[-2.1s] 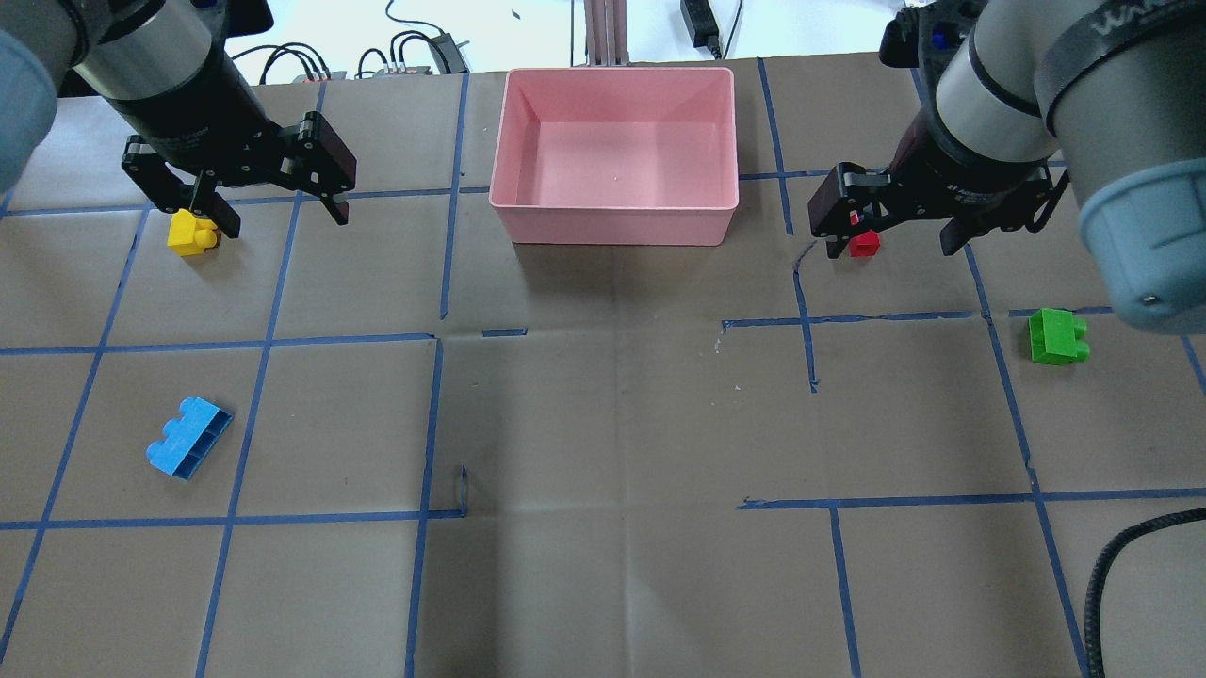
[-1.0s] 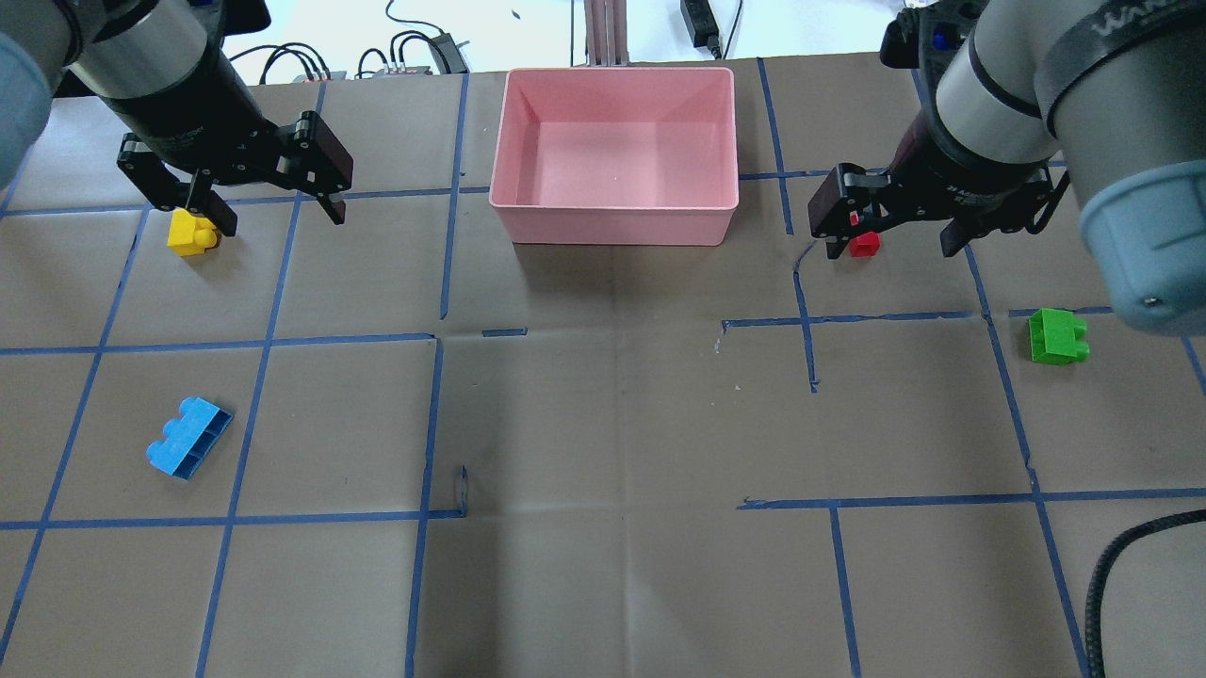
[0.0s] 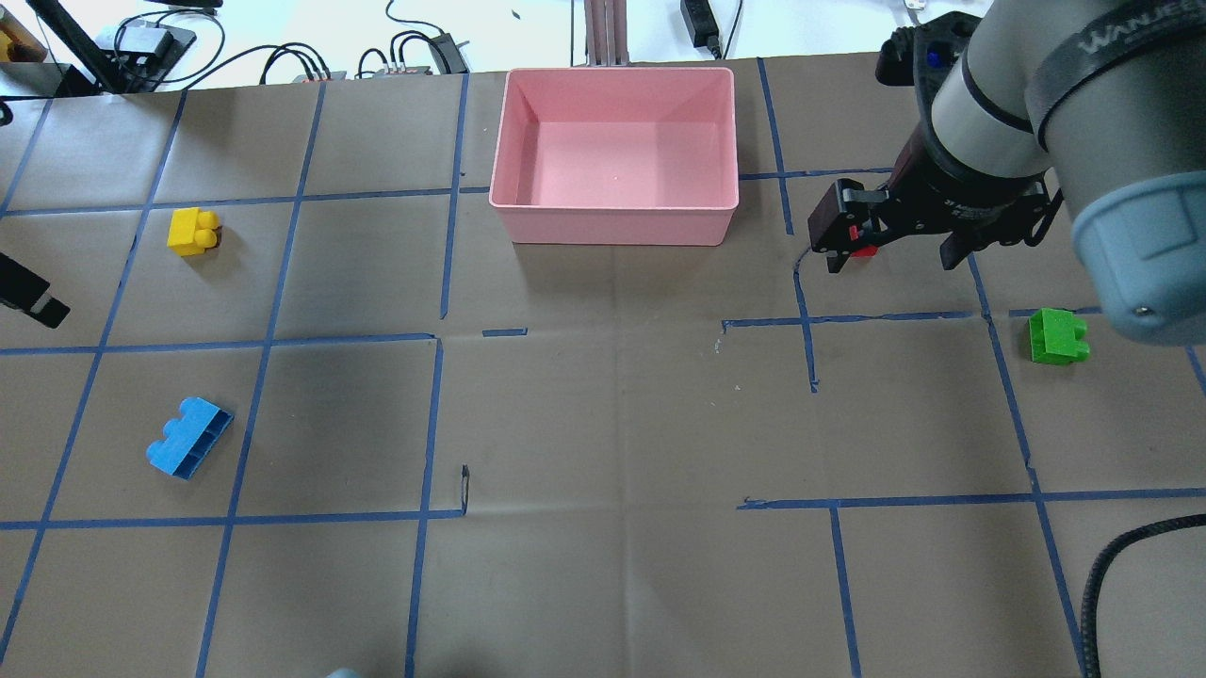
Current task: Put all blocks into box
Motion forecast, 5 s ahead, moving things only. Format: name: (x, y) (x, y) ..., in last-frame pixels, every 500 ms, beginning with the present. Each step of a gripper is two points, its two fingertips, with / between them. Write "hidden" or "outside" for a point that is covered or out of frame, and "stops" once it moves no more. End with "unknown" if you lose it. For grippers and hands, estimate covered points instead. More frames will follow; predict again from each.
blue block: (188, 437) (188, 437) (188, 437) (188, 437) (188, 437) (188, 437) (188, 437) (188, 437) (188, 437) (173, 427) (137, 361)
robot's left gripper: outside/(68, 317) (0, 348)/(56, 387) (75, 376)/(129, 413) (126, 385)/(178, 413) (164, 400)/(215, 426) (176, 416)/(225, 440) (176, 415)/(225, 439) (180, 409)/(226, 433) (186, 410)/(222, 430) (183, 410)/(215, 428) (133, 346)/(167, 366)
robot's right gripper: (834, 264)/(938, 261) (861, 260)/(962, 248) (991, 253)/(1087, 231) (1071, 270)/(1161, 253) (1075, 283)/(1157, 274) (1059, 304)/(1133, 299) (1062, 323)/(1133, 323) (1053, 325)/(1122, 326) (1037, 330)/(1103, 331) (1027, 330)/(1091, 331) (1026, 333)/(1090, 334)

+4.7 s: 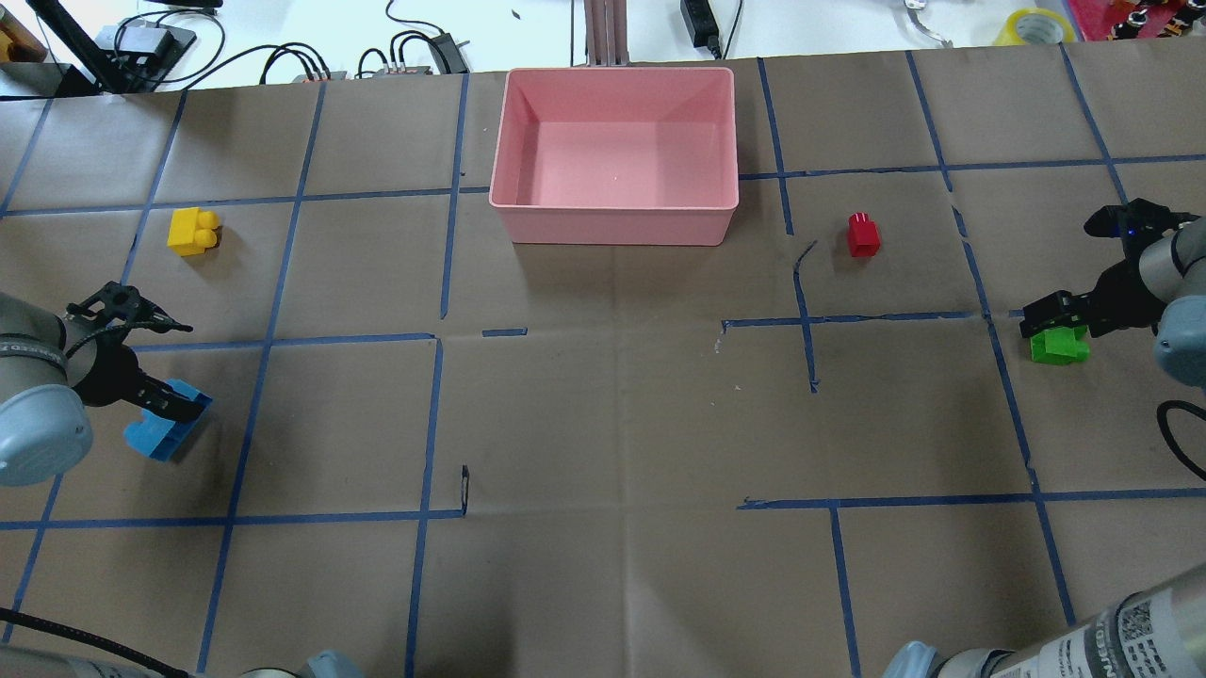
blue block: (166, 420) (117, 321) (213, 213) (357, 133) (492, 111) (543, 127) (543, 149) (543, 162) stops
green block: (1059, 337) (1059, 337) (1064, 336) (1076, 315) (1079, 257) (1023, 195) (914, 153) (790, 125) (664, 123) (618, 154) (599, 194)
robot's left gripper: (169, 394)/(202, 413) (118, 296)/(154, 315) (179, 192)/(221, 199) (338, 110)/(383, 101) (481, 98)/(523, 81) (523, 115)/(563, 99) (513, 115)/(573, 93) (439, 81)/(505, 61) (329, 73)/(398, 65) (183, 89)/(251, 86) (54, 166)/(121, 151)
robot's right gripper: (1026, 332)/(1090, 332) (1027, 336)/(1087, 336) (1035, 337)/(1078, 337) (1050, 317)/(1095, 318) (1060, 264)/(1107, 262) (1013, 192)/(1059, 185) (904, 147)/(948, 143) (761, 114)/(803, 117) (628, 123)/(672, 129) (594, 106)/(639, 111) (593, 96)/(658, 102)

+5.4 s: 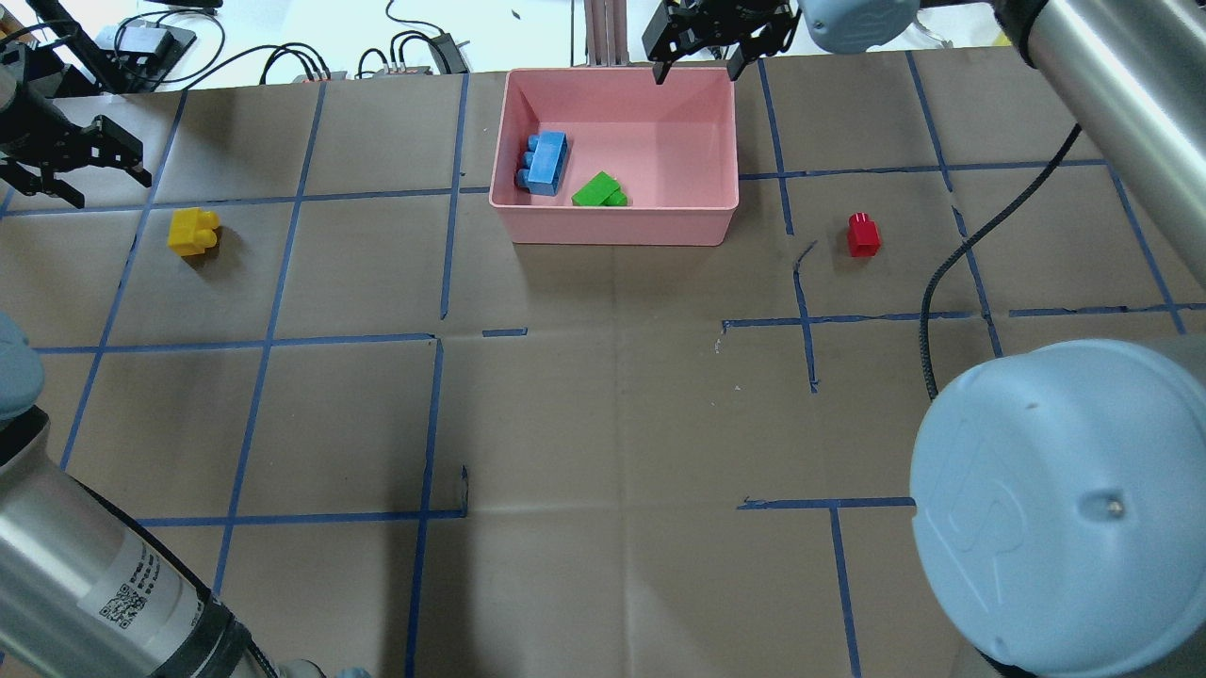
yellow block: (192, 232) (192, 232) (192, 232) (192, 232) (188, 232) (181, 228) (214, 195) (329, 158) (443, 121) (526, 117) (573, 137)
red block: (863, 235) (863, 235) (863, 235) (863, 235) (863, 235) (863, 235) (871, 223) (890, 194) (909, 165) (889, 129) (841, 103)
robot's left gripper: (86, 203)/(148, 183) (157, 230)/(215, 214) (171, 247)/(228, 233) (166, 241)/(223, 229) (174, 237)/(216, 229) (174, 234)/(211, 228) (144, 193)/(184, 186) (219, 126)/(263, 115) (404, 113)/(448, 96) (522, 133)/(563, 115) (536, 113)/(576, 95)
robot's right gripper: (664, 81)/(732, 79) (789, 111)/(862, 111) (860, 171)/(934, 168) (847, 223)/(916, 224) (836, 245)/(900, 246) (834, 242)/(895, 243) (846, 248)/(881, 248) (862, 223)/(887, 223) (884, 185)/(911, 184) (870, 137)/(897, 138) (827, 113)/(853, 117)

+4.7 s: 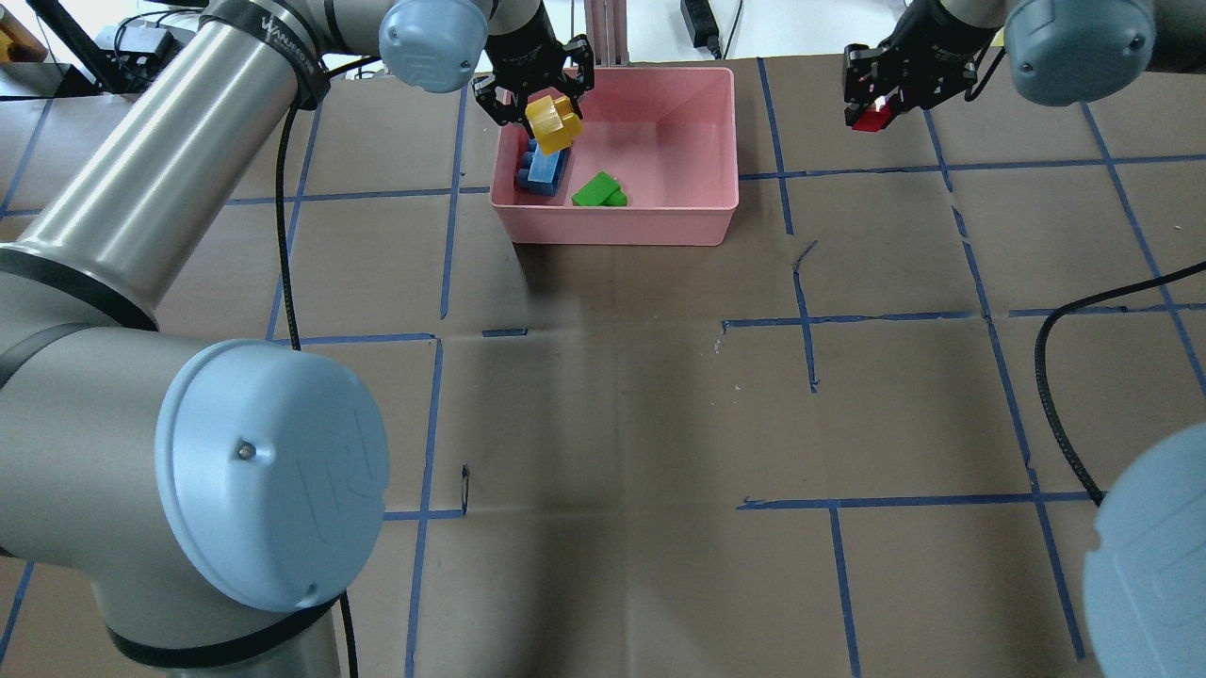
yellow block: (552, 122) (588, 148) (608, 147) stops
red block: (872, 113) (818, 97) (733, 103) (662, 122) (639, 172) (653, 174) (666, 176) stops
robot's left gripper: (533, 130)/(574, 113) (522, 105)/(578, 82) (427, 83)/(494, 62) (274, 103)/(351, 88) (258, 173)/(345, 155) (276, 196)/(370, 186) (257, 193)/(354, 191) stops
robot's right gripper: (849, 121)/(876, 124) (796, 106)/(822, 109) (715, 107)/(741, 113) (634, 113)/(659, 120) (612, 108)/(663, 121) (621, 133)/(692, 145) (691, 177)/(773, 172) (759, 221)/(850, 205) (776, 262)/(874, 249) (771, 269)/(870, 257) (766, 275)/(864, 264)

